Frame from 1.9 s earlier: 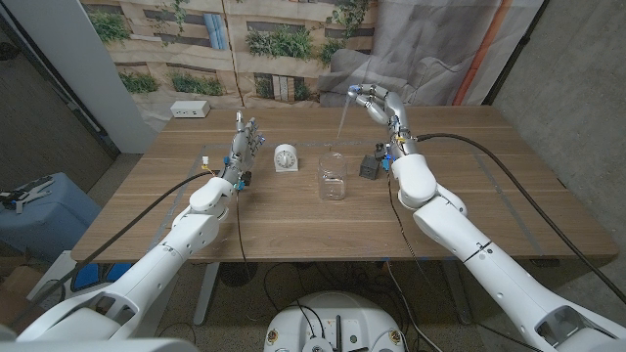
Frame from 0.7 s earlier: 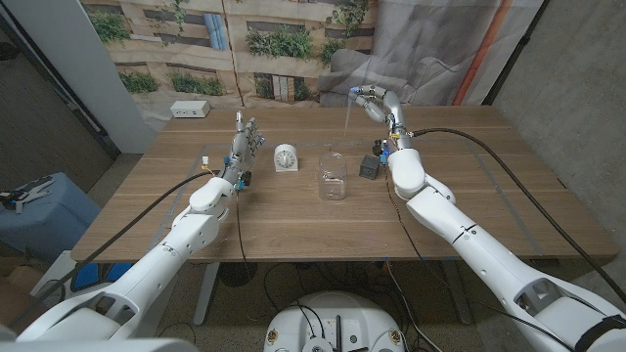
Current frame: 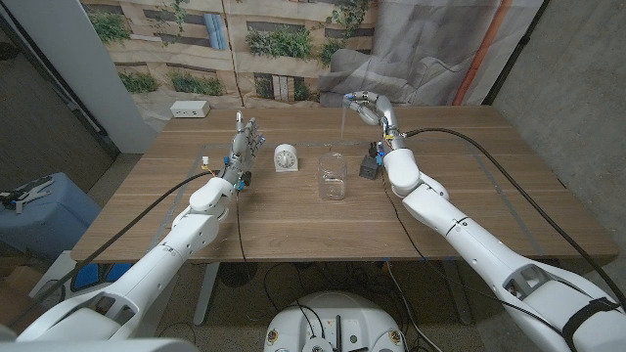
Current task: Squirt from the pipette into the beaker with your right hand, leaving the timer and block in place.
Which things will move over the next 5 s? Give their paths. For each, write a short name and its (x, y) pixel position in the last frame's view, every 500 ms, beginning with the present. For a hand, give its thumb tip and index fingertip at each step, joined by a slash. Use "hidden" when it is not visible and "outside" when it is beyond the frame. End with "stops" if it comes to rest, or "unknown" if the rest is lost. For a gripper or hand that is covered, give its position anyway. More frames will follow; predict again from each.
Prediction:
clear plastic pipette: (344, 118) (343, 124) (343, 130) (343, 132) (344, 133) (345, 134) (346, 135) (347, 136) stops
right robot hand: (346, 101)/(345, 97) (345, 107)/(344, 103) (343, 113)/(343, 109) (344, 117)/(343, 113) (345, 118)/(344, 114) (346, 119)/(345, 115) (347, 120)/(346, 116) (348, 121)/(347, 117) (350, 122)/(349, 119) stops

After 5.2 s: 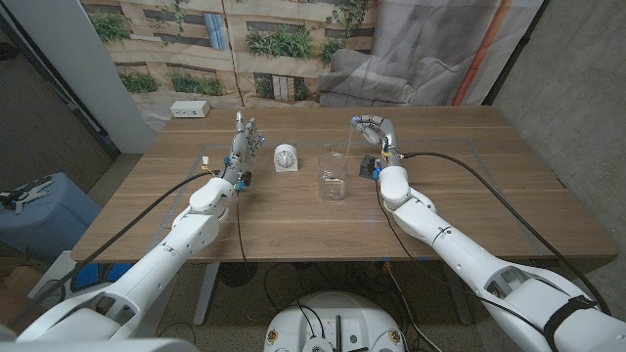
clear plastic pipette: (350, 138) (349, 137) (349, 136) (350, 135) (349, 130) (352, 125) (359, 120) (370, 117) (382, 119) (394, 122) (402, 124)
right robot hand: (353, 123)/(352, 119) (352, 122)/(352, 118) (352, 122)/(352, 117) (353, 120)/(352, 116) (353, 115)/(353, 111) (356, 110)/(356, 106) (363, 106)/(363, 101) (374, 103)/(374, 99) (386, 105)/(386, 100) (396, 108)/(396, 103) (401, 111)/(401, 107)

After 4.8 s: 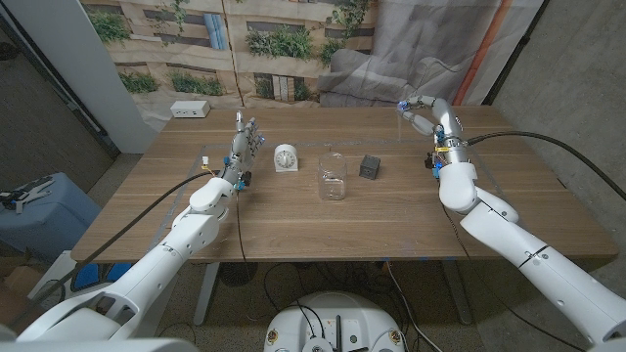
clear plastic pipette: (400, 123) (404, 126) (407, 129) (407, 134) (409, 142) (412, 149) (414, 155) (413, 159) (413, 162) (411, 165) (410, 167)
right robot hand: (400, 110)/(400, 105) (402, 115)/(402, 110) (401, 121)/(400, 116) (398, 128)/(397, 123) (400, 137)/(398, 133) (402, 144)/(400, 139) (403, 150)/(401, 145) (402, 154)/(400, 150) (401, 157)/(399, 153) (399, 160)/(398, 155) (397, 162)/(396, 153)

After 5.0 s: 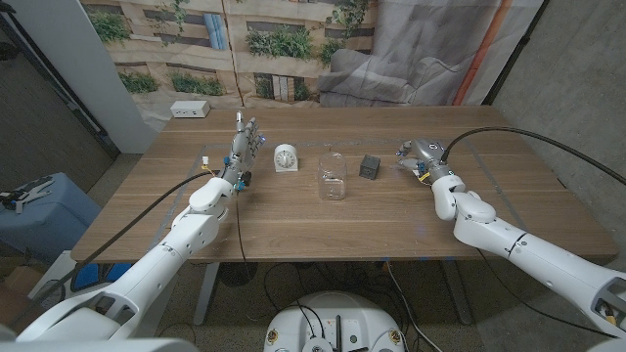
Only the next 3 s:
right robot hand: (397, 162)/(396, 154) (393, 164)/(395, 151) (390, 166)/(394, 148) (389, 166)/(395, 145) (389, 163)/(397, 141) (390, 149)/(400, 130) (390, 141)/(402, 124)

